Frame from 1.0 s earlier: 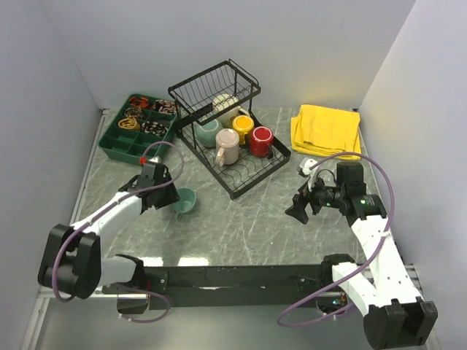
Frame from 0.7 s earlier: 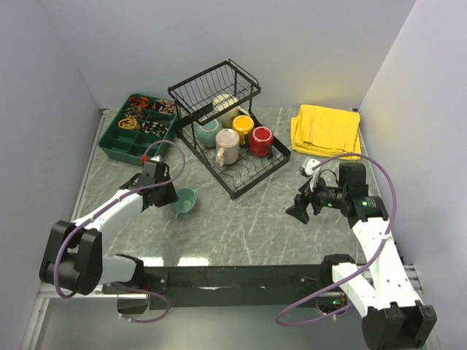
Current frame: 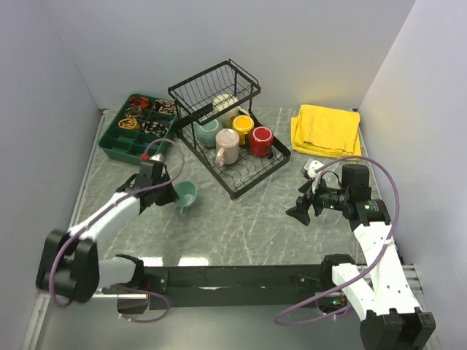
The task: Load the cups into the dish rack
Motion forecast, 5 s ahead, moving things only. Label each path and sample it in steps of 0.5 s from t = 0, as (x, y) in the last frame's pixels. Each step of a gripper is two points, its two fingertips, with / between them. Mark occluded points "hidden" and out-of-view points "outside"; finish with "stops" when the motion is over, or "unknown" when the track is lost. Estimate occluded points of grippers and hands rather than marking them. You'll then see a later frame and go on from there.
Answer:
green teacup: (185, 195) (196, 176) (214, 162) (229, 152) (239, 151) (258, 146) (253, 152) (243, 167) (237, 166) (236, 169) (236, 172)
robot's left gripper: (177, 198)/(177, 198) (192, 175)/(192, 175) (211, 158)/(211, 158) (229, 148)/(229, 148) (235, 153)/(235, 152) (219, 172)/(218, 169) (180, 190)/(193, 185) (166, 200)/(180, 195) (164, 203)/(178, 196) stops
robot's right gripper: (286, 211)/(298, 190) (272, 212)/(273, 190) (234, 188)/(234, 176) (230, 173)/(228, 170) (236, 176)/(235, 175) (255, 168)/(255, 168) (261, 168)/(263, 166) (258, 173)/(259, 171) (252, 169)/(253, 167) (251, 174)/(251, 171) (251, 174)/(254, 160)

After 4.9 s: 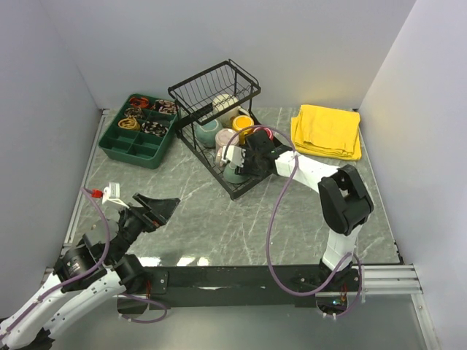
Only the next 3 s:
robot's left gripper: (164, 205)/(178, 198) (153, 188)/(171, 183) (146, 158)/(173, 153) (126, 162)/(153, 157) (125, 163)/(153, 159) stops
robot's right gripper: (250, 174)/(252, 161) (287, 153)/(308, 130) (336, 151)/(370, 149) (355, 145)/(389, 154) stops

